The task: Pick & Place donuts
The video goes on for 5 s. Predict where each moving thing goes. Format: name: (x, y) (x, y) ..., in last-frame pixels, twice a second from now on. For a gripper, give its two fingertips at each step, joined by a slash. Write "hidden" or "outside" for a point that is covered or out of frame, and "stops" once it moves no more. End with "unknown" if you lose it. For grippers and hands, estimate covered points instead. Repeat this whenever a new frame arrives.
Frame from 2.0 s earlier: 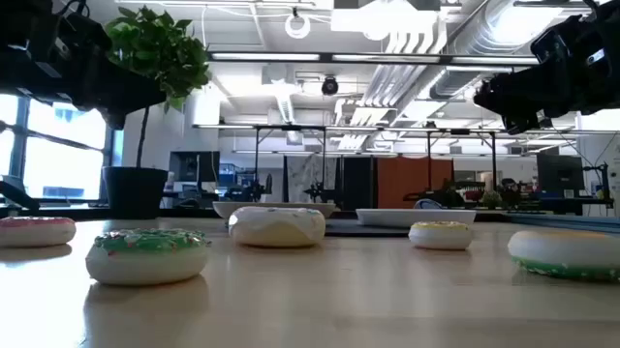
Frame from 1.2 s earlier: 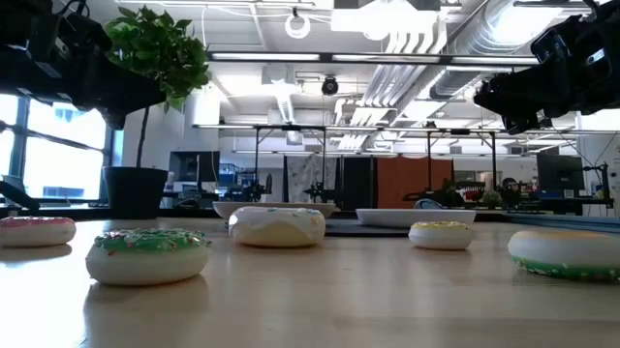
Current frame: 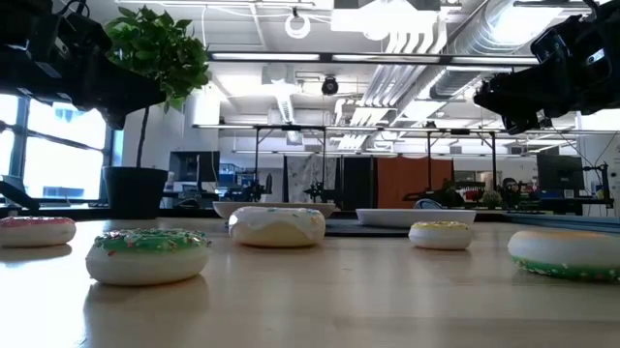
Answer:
robot's left gripper: (166, 98)/(160, 89) (166, 98)/(160, 90) (166, 98)/(160, 89) (166, 98)/(160, 90) (166, 98)/(160, 90) (165, 98)/(160, 89) (165, 98)/(159, 89) (165, 98)/(159, 89) (167, 97)/(162, 89) (171, 62)/(168, 51) (173, 29)/(170, 13)
robot's right gripper: (489, 88)/(475, 101) (489, 89)/(475, 101) (489, 89)/(475, 101) (489, 89)/(475, 101) (490, 89)/(475, 101) (490, 89)/(475, 101) (489, 89)/(475, 101) (489, 86)/(475, 97) (476, 73)/(468, 85) (478, 70)/(469, 83) (474, 74)/(467, 88)

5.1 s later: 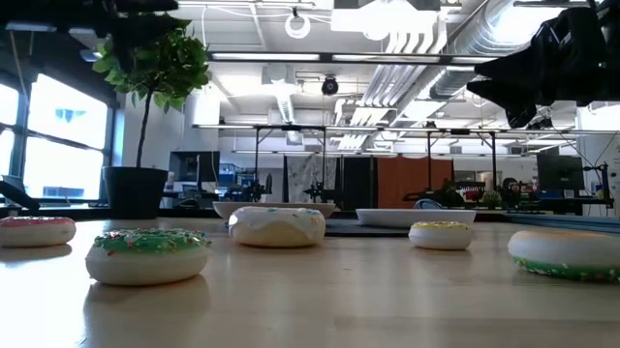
large white-iced donut: (277, 226) (277, 226) (277, 226) (277, 226) (277, 226) (280, 209) (281, 170) (266, 186) (264, 205) (268, 199) (269, 193)
robot's left gripper: (188, 24)/(186, 9) (240, 136)/(244, 126) (282, 188)/(287, 177) (264, 197)/(270, 193) (267, 211)/(273, 207) (275, 229)/(276, 228) (273, 147)/(273, 147) (258, 184)/(259, 184) (260, 198)/(265, 198) (261, 187)/(267, 187) (262, 186)/(267, 186)
robot's right gripper: (474, 72)/(467, 87) (477, 54)/(469, 67) (477, 55)/(469, 69) (477, 55)/(469, 69) (477, 55)/(469, 69) (477, 55)/(469, 69) (476, 56)/(468, 70) (475, 58)/(468, 72) (475, 58)/(468, 72) (482, 52)/(470, 67) (487, 37)/(473, 55)

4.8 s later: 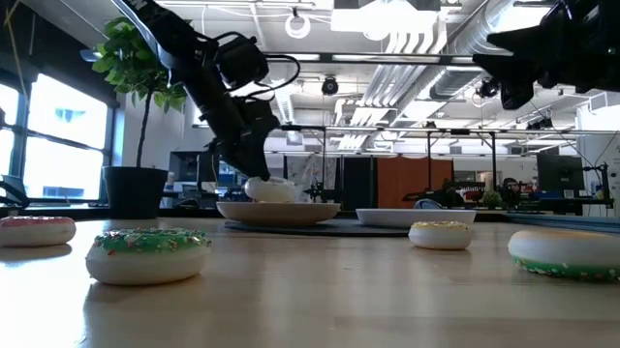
large white-iced donut: (270, 190) (267, 195) (269, 195) (273, 196) (274, 203) (273, 209) stops
large pale green drizzled donut: hidden hidden hidden hidden hidden hidden hidden hidden hidden (584, 72) (479, 119)
robot's left gripper: (261, 179)/(267, 178) (261, 184)/(266, 184) (264, 182)/(269, 182) (266, 181)/(271, 181) (264, 178)/(276, 178) (281, 168)/(294, 165) stops
robot's right gripper: (487, 38)/(473, 55) (486, 39)/(472, 57) (485, 39)/(472, 57) (483, 42)/(471, 58) (476, 49)/(468, 62) outside/(470, 16) (598, 32)/(539, 71) outside outside (570, 82)/(558, 88) (373, 115)/(373, 116)

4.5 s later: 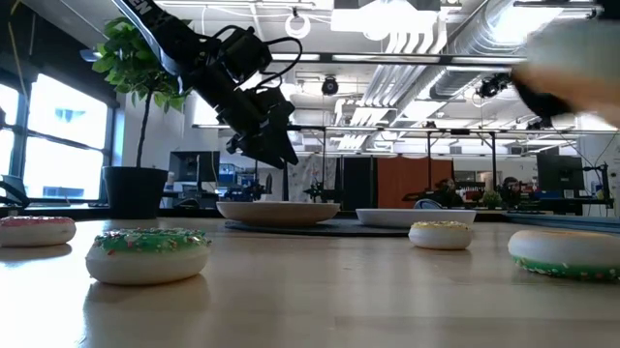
large pale green drizzled donut: (584, 72) (479, 119) (375, 166) (312, 195) stops
robot's left gripper: (284, 166)/(297, 162) (285, 166)/(297, 162) (285, 166)/(297, 162) (285, 166)/(297, 162) (286, 166)/(298, 161) (279, 168)/(293, 165) (276, 173)/(290, 168) (269, 154)/(279, 146) (124, 121)/(111, 98) outside outside
robot's right gripper: (570, 82)/(558, 88) (373, 115)/(373, 116) (338, 169)/(339, 169) (311, 177)/(312, 177) (321, 189)/(328, 190) (320, 185)/(329, 185) (315, 177)/(326, 175) (332, 130)/(341, 131) (341, 101)/(349, 105) stops

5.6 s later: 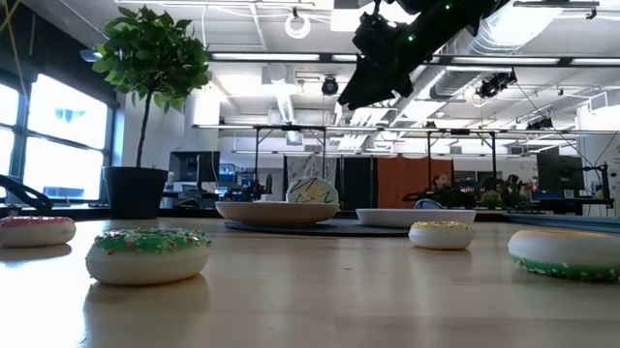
large pink drizzled donut: hidden hidden hidden (268, 140) (266, 188) (270, 197) stops
small yellow sprinkled donut: (441, 236) (441, 236) (441, 236) (441, 236) (441, 236) (441, 236) (441, 236) (441, 236) (442, 236) (434, 221) (425, 206)
small pink sprinkled donut: (32, 232) (32, 232) (65, 230) (92, 228) stops
robot's left gripper: outside outside (111, 151)/(111, 151) (266, 121)/(266, 121) (259, 183)/(259, 183) (266, 179)/(269, 179) (264, 180)/(270, 180) (273, 168)/(279, 166) (301, 134)/(307, 130) stops
robot's right gripper: (341, 102)/(350, 107) (341, 102)/(350, 107) (341, 102)/(350, 107) (341, 102)/(350, 107) (342, 104)/(350, 107) (349, 112)/(355, 115) (393, 156)/(389, 169) (444, 197)/(429, 209) (437, 239)/(427, 242) (411, 171)/(411, 171) (415, 168)/(416, 168)

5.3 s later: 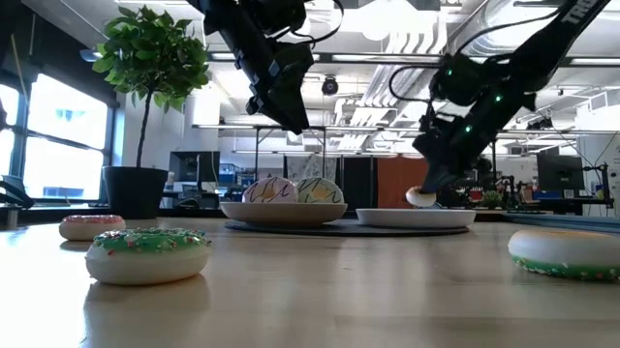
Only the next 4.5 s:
small red-iced donut: hidden hidden hidden hidden hidden hidden hidden (531, 162) (442, 172) (438, 196)
robot's left gripper: (300, 132)/(306, 127) (300, 132)/(306, 127) (302, 131)/(308, 125) (281, 124)/(286, 118) (286, 120)/(293, 112) (290, 117)/(297, 109) (290, 117)/(297, 109) (270, 121)/(278, 117) (275, 122)/(281, 119) (281, 120)/(287, 118)
robot's right gripper: (422, 194)/(422, 194) (411, 198)/(416, 198) (419, 166)/(423, 169) (550, 130)/(539, 141) outside outside outside (518, 157)/(518, 157) (445, 169)/(446, 169) (443, 195)/(444, 195)

